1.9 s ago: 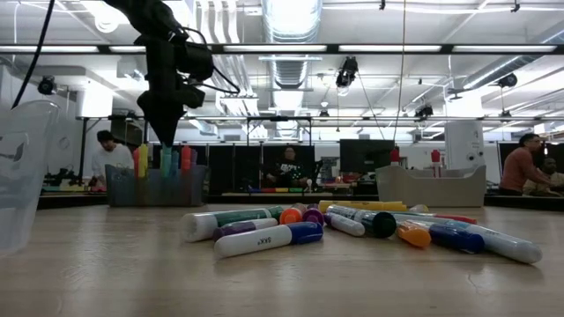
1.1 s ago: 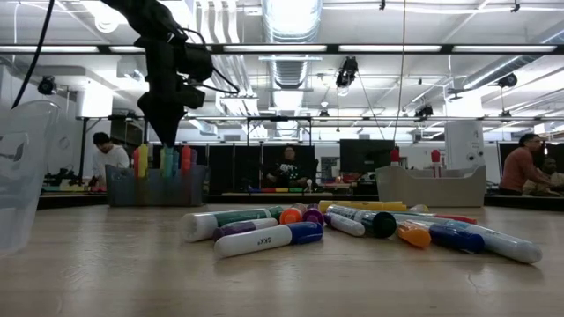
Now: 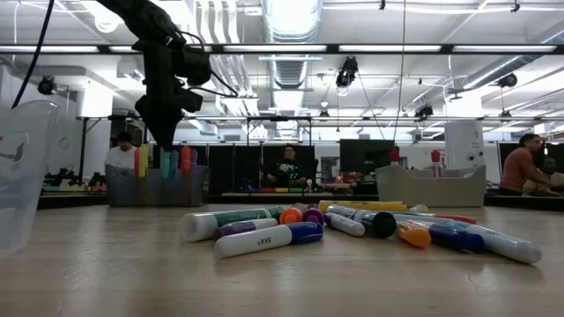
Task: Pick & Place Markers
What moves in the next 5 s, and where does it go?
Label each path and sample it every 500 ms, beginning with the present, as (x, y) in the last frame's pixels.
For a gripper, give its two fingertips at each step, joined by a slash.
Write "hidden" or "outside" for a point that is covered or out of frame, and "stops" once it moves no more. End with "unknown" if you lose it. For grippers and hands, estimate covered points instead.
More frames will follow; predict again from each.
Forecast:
robot's left gripper: (162, 149)/(165, 149) (161, 150)/(164, 149) (160, 150)/(164, 150) (160, 146)/(164, 146) (162, 129)/(166, 128) (169, 92)/(174, 89) (184, 36)/(188, 29) (203, 10)/outside (210, 3)/outside (208, 21)/(203, 7) outside
robot's right gripper: outside outside outside outside outside outside outside outside outside/(339, 13) (336, 16)/(334, 37) (346, 33)/(338, 48)

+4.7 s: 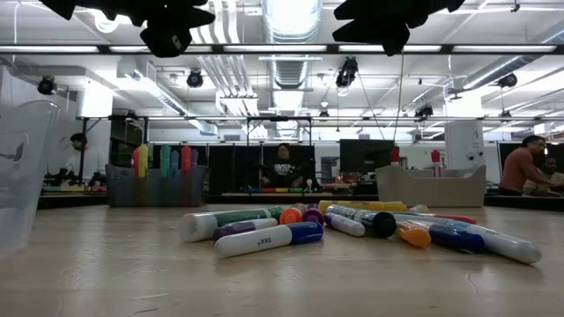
robot's left gripper: (210, 17)/(205, 2) outside outside outside outside outside outside (212, 2)/outside stops
robot's right gripper: (334, 19)/(333, 39) (345, 44)/(338, 56) (345, 51)/(332, 54) (321, 76)/(308, 73) (326, 128)/(316, 126) (330, 143)/(335, 148) (341, 151)/(349, 159) (344, 185)/(351, 187) (349, 208)/(354, 207) (348, 209)/(350, 209) (345, 209)/(346, 209)

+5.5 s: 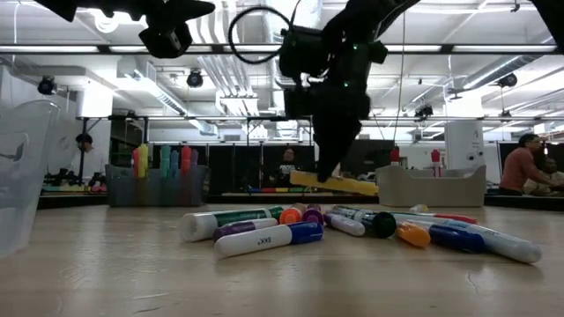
yellow marker: (334, 182) (321, 148) (304, 107) (290, 49) hidden hidden hidden hidden hidden hidden hidden
robot's left gripper: (211, 7)/outside (206, 4)/outside outside outside outside outside outside outside outside outside outside
robot's right gripper: (321, 181)/(321, 182) (318, 150)/(313, 148) (313, 110)/(306, 104) (297, 59)/(288, 50) outside outside outside outside outside outside outside

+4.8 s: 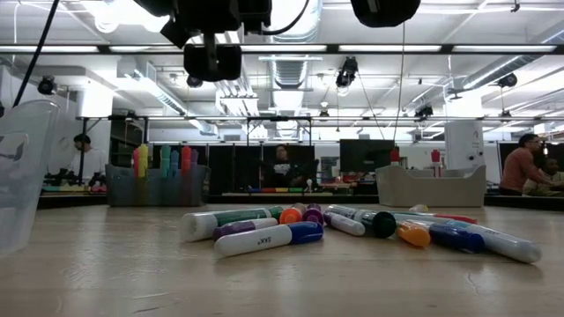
yellow marker: hidden hidden hidden hidden hidden hidden (279, 1) (253, 61) (215, 99) (193, 103) (175, 100)
robot's left gripper: outside outside outside outside outside outside (255, 5)/outside (234, 52)/(235, 46) (204, 75)/(207, 71) (185, 64)/(188, 62) (163, 66)/(166, 64)
robot's right gripper: outside outside outside outside outside outside (331, 23)/(334, 17) (330, 28)/(332, 27) outside (311, 8)/(312, 11) (305, 18)/(305, 21)

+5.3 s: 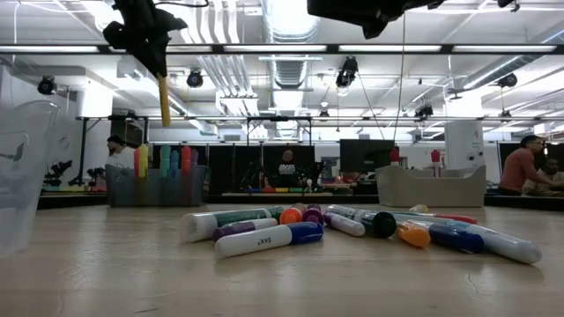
yellow marker: (164, 99) (158, 109) (157, 124) (158, 132) (157, 139) (155, 146) (156, 154) (157, 161) (157, 169) (157, 174) (157, 175)
robot's left gripper: (159, 77)/(162, 76) (156, 88)/(160, 87) (151, 102)/(155, 101) (158, 109)/(162, 108) (155, 113)/(159, 112) (155, 124)/(159, 124) (155, 133)/(159, 133) (154, 141)/(158, 140) (154, 145)/(159, 145) (154, 150)/(159, 150) (154, 151)/(158, 151)
robot's right gripper: (307, 7)/(307, 10) (310, 3)/(310, 6) (311, 12)/(311, 15) (316, 27)/(315, 29) (316, 28)/(316, 30) (316, 28)/(316, 30) (316, 28)/(316, 30) (317, 29)/(316, 32) stops

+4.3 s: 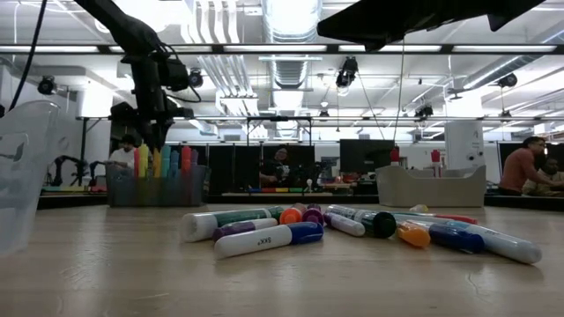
robot's left gripper: (154, 150)/(158, 150) (153, 151)/(157, 151) (155, 151)/(159, 151) (155, 151)/(159, 151) (154, 153)/(158, 153) (154, 155)/(158, 155) (148, 158)/(156, 157) (150, 156)/(159, 155) (155, 145)/(164, 145) (159, 121)/(168, 120) (163, 82)/(171, 79)

